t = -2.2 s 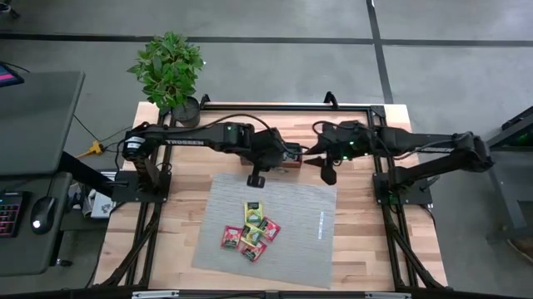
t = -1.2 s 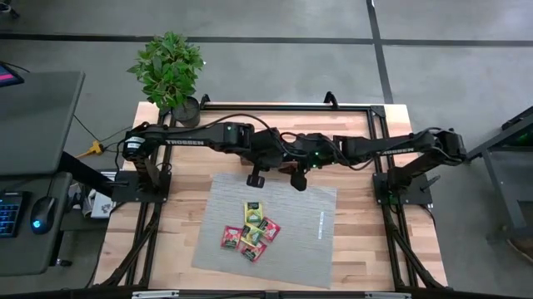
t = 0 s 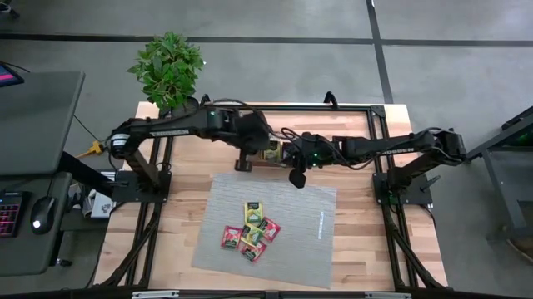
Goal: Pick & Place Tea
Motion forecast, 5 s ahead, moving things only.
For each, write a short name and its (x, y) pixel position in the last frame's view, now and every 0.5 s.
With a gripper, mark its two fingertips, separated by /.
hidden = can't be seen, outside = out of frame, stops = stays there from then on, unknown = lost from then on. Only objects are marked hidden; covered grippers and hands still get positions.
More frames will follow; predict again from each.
dark tea packet: (288, 151) (291, 149) (295, 139) (293, 140) (293, 140) (293, 140) (292, 140) (292, 145) (292, 149) stops
robot's left gripper: (259, 148)/(259, 148) (272, 152)/(272, 152) (287, 147)/(287, 147) (288, 140)/(288, 150) (293, 142)/(293, 151) (293, 145)/(293, 146) (293, 146)/(293, 146) (292, 151)/(292, 151) (290, 155)/(290, 155) stops
robot's right gripper: (282, 162)/(282, 162) (297, 151)/(297, 151) (301, 142)/(301, 142) (299, 142)/(299, 142) (299, 142)/(299, 142) (299, 142)/(299, 142) (299, 145)/(299, 141) (306, 144)/(306, 138) (309, 134)/(310, 126) (295, 147)/(295, 138) (296, 158)/(296, 150)

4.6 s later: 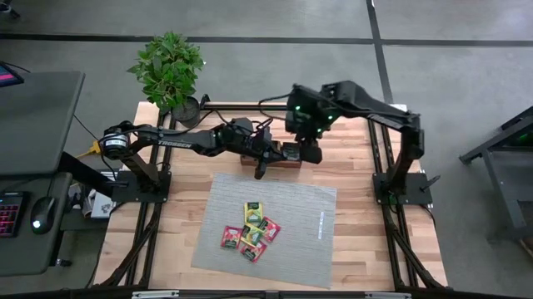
dark tea packet: (291, 151) (289, 151) (288, 151) (289, 149) (288, 137) (289, 145) (290, 151) stops
robot's left gripper: (287, 158)/(287, 158) (287, 158)/(287, 158) (285, 159)/(285, 159) (285, 155)/(285, 161) (273, 156)/(274, 166) (259, 154)/(261, 164) (249, 154)/(250, 163) stops
robot's right gripper: (296, 151)/(296, 143) (295, 157)/(296, 149) (292, 148)/(292, 148) (292, 145)/(292, 145) (293, 132)/(293, 132) (292, 140)/(292, 140) (294, 149)/(294, 149) (293, 147)/(293, 147) (292, 148)/(292, 148) stops

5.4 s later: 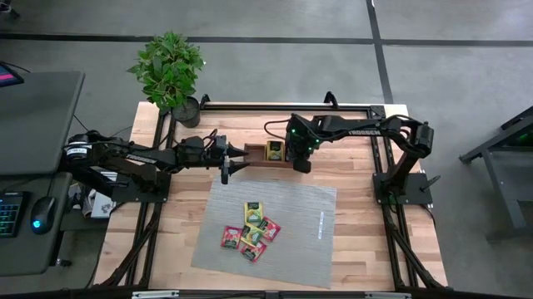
robot's left gripper: (249, 154)/(250, 163) (249, 155)/(250, 164) (249, 155)/(250, 165) (249, 156)/(250, 166) (248, 170)/(247, 179) (244, 193)/(241, 204) (240, 204)/(237, 215) (240, 205)/(238, 212) (241, 209)/(241, 209) (248, 212)/(248, 212) (248, 217)/(248, 217)
robot's right gripper: (293, 157)/(293, 157) (295, 159)/(295, 159) (294, 162)/(294, 153) (290, 157)/(290, 146) (282, 190)/(280, 180) (266, 203)/(267, 194) (263, 208)/(264, 203) (259, 204)/(261, 199) (258, 191)/(261, 186) (262, 188)/(264, 184) (268, 186)/(270, 181)

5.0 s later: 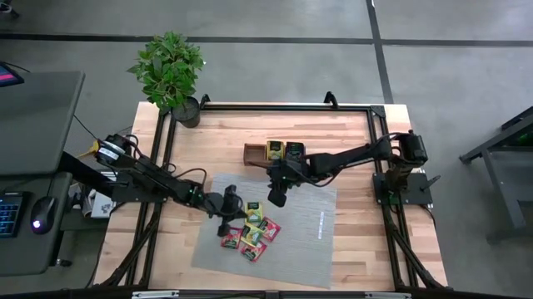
robot's right gripper: (268, 186)/(270, 181) (266, 185)/(267, 180) (266, 187)/(267, 182) (266, 191)/(267, 187) (260, 203)/(262, 198) (255, 208)/(260, 201) (253, 211)/(257, 204) (254, 213)/(258, 205) (255, 217)/(257, 207) (253, 211)/(254, 206) (253, 209)/(253, 208)

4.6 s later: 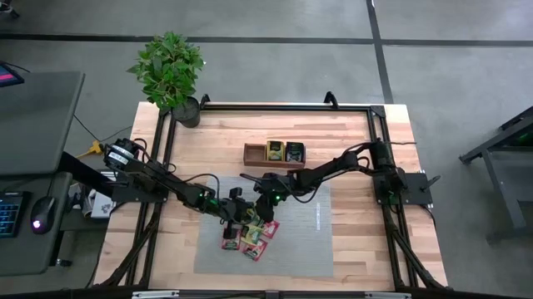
yellow tea packet: (254, 214) (254, 214) (254, 214) (254, 209) (264, 181) (274, 153) stops
robot's left gripper: (246, 217)/(246, 217) (246, 217)/(246, 217) (246, 220)/(246, 220) (241, 212)/(241, 212) (236, 195)/(236, 195) (235, 189)/(235, 189) (231, 184)/(231, 184) stops
robot's right gripper: (253, 211)/(254, 206) (253, 209)/(253, 208) (254, 209)/(254, 209) (255, 209)/(255, 209) (253, 199)/(253, 199) (274, 162)/(274, 162) (282, 147)/(282, 147) (281, 148)/(281, 148) (280, 148)/(280, 148) (280, 148)/(280, 147) (279, 148)/(280, 144)

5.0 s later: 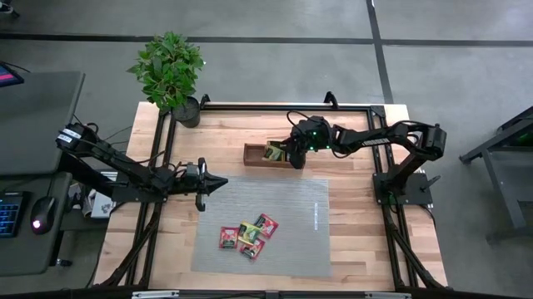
robot's right gripper: (279, 148)/(280, 144) (272, 147)/(273, 142) (273, 147)/(272, 141) (271, 148)/(270, 142) (271, 151)/(270, 146) (269, 150)/(268, 146) (269, 147)/(269, 147) (270, 145)/(270, 145) (271, 147)/(271, 147) (278, 135)/(278, 135) (277, 140)/(277, 140)

